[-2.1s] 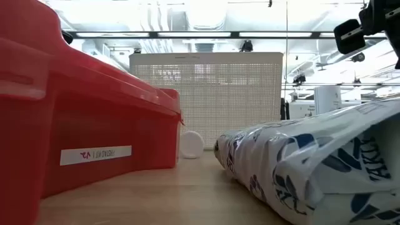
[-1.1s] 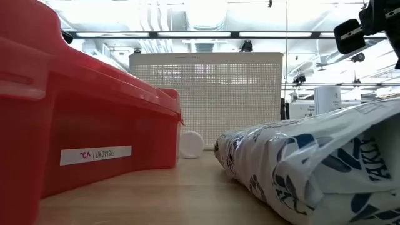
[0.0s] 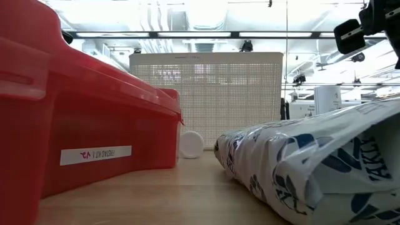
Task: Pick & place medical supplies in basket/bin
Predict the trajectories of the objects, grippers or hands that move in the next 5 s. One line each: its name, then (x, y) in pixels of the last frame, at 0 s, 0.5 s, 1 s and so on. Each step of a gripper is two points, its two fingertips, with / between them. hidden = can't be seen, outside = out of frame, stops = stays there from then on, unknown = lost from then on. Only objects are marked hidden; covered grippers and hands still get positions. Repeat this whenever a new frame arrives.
robot's left gripper: (100, 89)/(87, 87) (100, 89)/(87, 87) (106, 64)/(98, 51) (107, 24)/(99, 3) (110, 15)/outside outside outside (84, 38)/(91, 23) (17, 97)/(41, 93) (13, 124)/(45, 121) (8, 135)/(41, 134)
robot's right gripper: outside outside outside/(321, 9) (326, 0)/(318, 12) outside outside outside/(317, 8) (323, 75)/(327, 94) (335, 83)/(348, 106) (334, 92)/(351, 112) (334, 93)/(351, 112)

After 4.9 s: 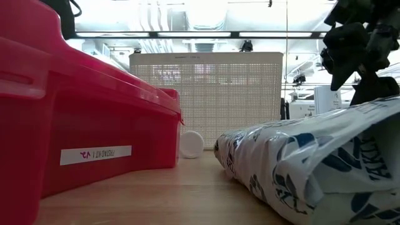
robot's left gripper: (9, 132)/(43, 130) (12, 151)/(46, 151) (27, 132)/(55, 133) (47, 137)/(71, 139) (37, 142)/(59, 147) (21, 146)/(38, 151) (29, 148)/(41, 152) (74, 87)/(85, 84) (167, 11)/(174, 5) (188, 40)/(194, 37) (179, 58)/(187, 56)
robot's right gripper: (334, 92)/(351, 112) (334, 93)/(351, 112) (335, 93)/(352, 113) (335, 95)/(351, 114) (338, 97)/(355, 115) (336, 98)/(354, 116) (331, 99)/(349, 115) (331, 99)/(349, 115) (323, 91)/(337, 110) (325, 91)/(338, 110) (327, 91)/(336, 109)

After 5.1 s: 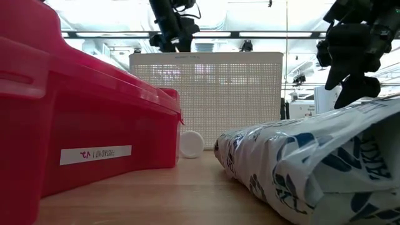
long white tube: hidden hidden hidden hidden hidden hidden hidden hidden (197, 11) (193, 39) hidden
robot's left gripper: (175, 60)/(185, 58) (123, 32)/(136, 23) (71, 89)/(97, 75) (18, 83)/(39, 91) (13, 113)/(26, 124) (7, 125)/(16, 140) (29, 142)/(38, 152) (70, 104)/(75, 105) outside (189, 21)/(200, 15) (140, 10)/(155, 4)
robot's right gripper: (327, 91)/(336, 109) (330, 90)/(338, 109) (332, 95)/(345, 117) (330, 101)/(344, 120) (329, 102)/(343, 121) (328, 104)/(342, 122) stops

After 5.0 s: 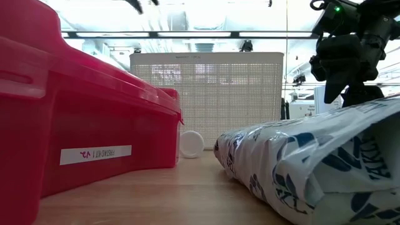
robot's left gripper: (140, 10)/(155, 4) (113, 52)/(134, 45) (129, 105)/(154, 94) (124, 129)/(148, 126) (104, 145)/(126, 153) (106, 105)/(109, 106) outside (181, 43)/(187, 39) (134, 22)/(150, 12) (67, 77)/(95, 75) (58, 146)/(92, 139)
robot's right gripper: (327, 105)/(341, 123) (355, 110)/(370, 128) (373, 122)/(391, 134) (352, 116)/(370, 131) (348, 116)/(366, 131) (344, 117)/(362, 131) (341, 114)/(358, 128) (334, 111)/(351, 126) (335, 111)/(351, 126) stops

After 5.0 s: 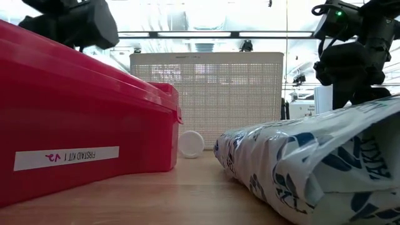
white-capped round bottle: (191, 144) (191, 144) (191, 144) (191, 144) (191, 144) (191, 144) (191, 144) (190, 143) (199, 10) hidden hidden
robot's left gripper: (58, 146)/(92, 139) (39, 151)/(55, 151) (121, 22)/(124, 19) (181, 32)/(188, 29) (152, 9)/(165, 0) outside outside outside outside (65, 22)/outside outside
robot's right gripper: (336, 113)/(351, 128) (335, 115)/(352, 129) (336, 116)/(353, 130) (338, 114)/(354, 129) (280, 63)/(293, 90) (208, 93)/(240, 116) (175, 124)/(213, 134) (179, 147)/(197, 151) (191, 16)/(201, 24) (208, 37)/(228, 48) outside/(217, 16)

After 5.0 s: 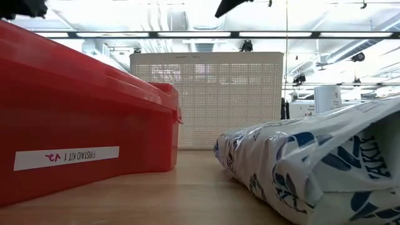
grey-green tape roll: hidden hidden hidden hidden (25, 25) hidden (181, 46) hidden hidden hidden hidden
robot's left gripper: outside outside outside outside (19, 54)/(2, 39) outside (181, 53)/(186, 41) (147, 16)/outside outside outside outside
robot's right gripper: outside/(217, 16) (211, 19)/(232, 36) (212, 29)/(234, 43) (212, 30)/(235, 44) (220, 34)/(239, 45) (277, 74)/(284, 70) (298, 58)/(313, 62) (288, 61)/(305, 62) (275, 73)/(284, 73) (273, 70)/(283, 71) (278, 70)/(286, 73)

